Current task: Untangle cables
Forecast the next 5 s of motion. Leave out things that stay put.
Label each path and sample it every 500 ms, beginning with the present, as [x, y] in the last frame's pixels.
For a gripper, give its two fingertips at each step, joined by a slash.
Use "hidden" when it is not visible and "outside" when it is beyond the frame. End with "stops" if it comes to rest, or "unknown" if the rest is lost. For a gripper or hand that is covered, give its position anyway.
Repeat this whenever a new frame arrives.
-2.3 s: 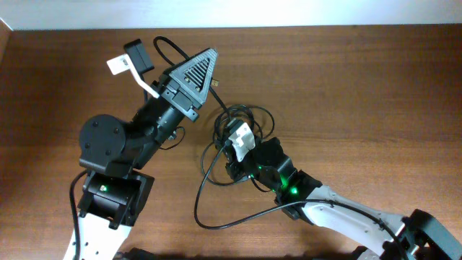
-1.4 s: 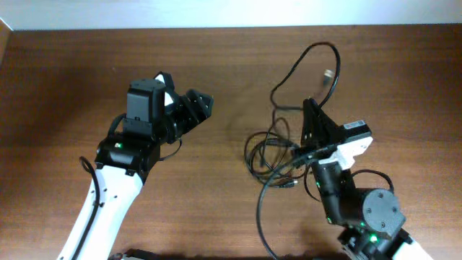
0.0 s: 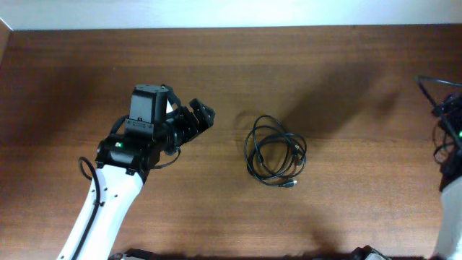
short black cable with gold plugs: [276, 152] [276, 152] [276, 152] [276, 152] [276, 152] [274, 151] [271, 151] [268, 152] [267, 149] [267, 143] [242, 138]
long black cable with silver plugs: [275, 154] [275, 154] [275, 154] [275, 154] [275, 154] [273, 153] [270, 153] [267, 152] [266, 150] [267, 147] [239, 133]
robot's left gripper: [187, 133]/[213, 113] [187, 134]/[213, 113] [187, 133]/[213, 113] [187, 133]/[213, 113] [187, 134]/[213, 113] [187, 133]/[213, 113] [181, 143]/[208, 122] [217, 147]/[241, 136] [283, 157]/[300, 155] [285, 142]/[286, 142] [243, 132]/[243, 132]
robot's right gripper: [451, 96]/outside [423, 136]/[455, 164] [379, 154]/[408, 175] [305, 157]/[334, 161] [280, 164]/[307, 167] [276, 171]/[303, 178] [278, 154]/[278, 154] [296, 148]/[329, 148] [344, 170]/[386, 178] [348, 177]/[391, 186] [319, 166]/[355, 169]

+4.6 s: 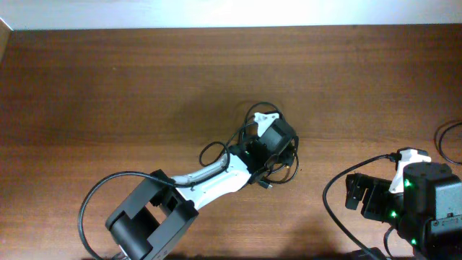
short black cable with gold plugs: [267, 142] [235, 137] [247, 126] [248, 128] [249, 130] [279, 126] [278, 143] [273, 137] [237, 150] [231, 158] [251, 139]
long black cable with silver plugs: [267, 145] [232, 130] [235, 119] [239, 121] [243, 122] [247, 136] [245, 141] [283, 142] [255, 143] [251, 151] [251, 153]
robot's left gripper: [284, 145]/[284, 145] [239, 134]/[239, 134] [248, 112]/[248, 112] [247, 112]/[247, 112] [258, 123]/[258, 123] [191, 119]/[191, 119] [192, 109]/[192, 109] [265, 141]/[265, 141] [181, 107]/[182, 107] [202, 127]/[211, 124] [189, 135]/[205, 130]
robot's right gripper: [348, 178]/[391, 187] [304, 164]/[335, 165] [269, 153]/[290, 164] [268, 126]/[274, 139] [242, 127]/[243, 129] [306, 139]/[306, 139] [307, 150]/[307, 150] [317, 124]/[318, 124] [337, 154]/[338, 155] [300, 158]/[315, 164] [255, 176]/[255, 176]

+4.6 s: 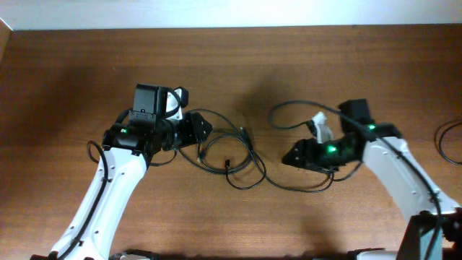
short black cable with gold plugs: [231, 159] [257, 134] [282, 110] [331, 88] [417, 69] [414, 72] stops
long black cable with silver plugs: [251, 153] [251, 153] [252, 153] [252, 153] [252, 153] [252, 153] [252, 153] [251, 153] [246, 145] [234, 138] [213, 146]
robot's left gripper: [198, 133]/[212, 128] [185, 141]/[205, 133] [213, 122]/[233, 126] [197, 120]/[225, 124] [195, 120]/[224, 124] [195, 120]/[224, 124] [195, 117]/[224, 122] [193, 132]/[223, 135] [177, 144]/[207, 147] [103, 156]/[137, 134] [84, 183]/[113, 150]
robot's right gripper: [284, 161]/[300, 165] [260, 152]/[260, 152] [277, 114]/[277, 114] [394, 56]/[394, 56] [416, 70]/[419, 71] [334, 84]/[369, 83] [315, 153]/[349, 158] [312, 186]/[336, 206] [329, 148]/[329, 148] [257, 131]/[257, 131] [211, 160]/[232, 148]

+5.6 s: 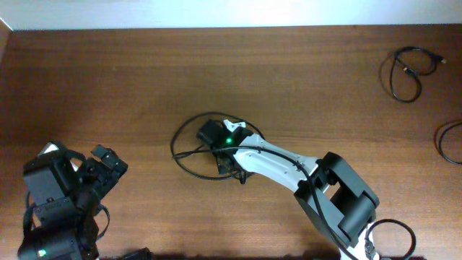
long black cable with silver plugs: [215, 147] [217, 148] [217, 148] [217, 147] [244, 145] [340, 148] [364, 152] [364, 149] [361, 139] [378, 142] [380, 141]
robot's right gripper: [230, 161]/[255, 157] [226, 167]/[255, 152] [255, 139]/[288, 140] [237, 145]/[265, 132] [271, 149]/[271, 149] [424, 149]/[425, 149] [426, 140]/[451, 170] [373, 169]/[389, 200] [383, 171]/[383, 171] [390, 157]/[396, 171] [423, 28]/[440, 36]

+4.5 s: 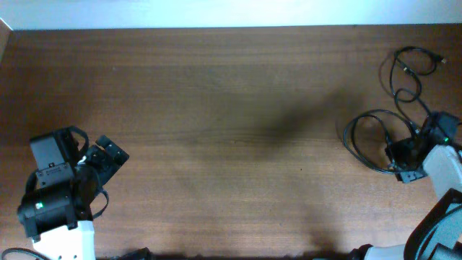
robot's right gripper: [390, 157]/[396, 171] [423, 28]/[440, 36] [401, 100]/[451, 98] [449, 226]/outside outside outside [377, 122]/[425, 129] [365, 130]/[410, 137] [343, 196]/[381, 199] [360, 160]/[404, 166] [353, 153]/[394, 160]

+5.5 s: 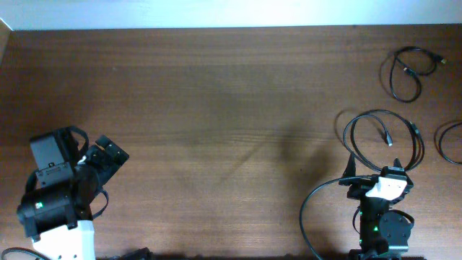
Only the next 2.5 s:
robot's left gripper: [90, 180]/[117, 148] [91, 180]/[119, 148] [90, 218]/[127, 200] [103, 189]/[140, 177] [131, 154]/[170, 156] [135, 156]/[173, 160]

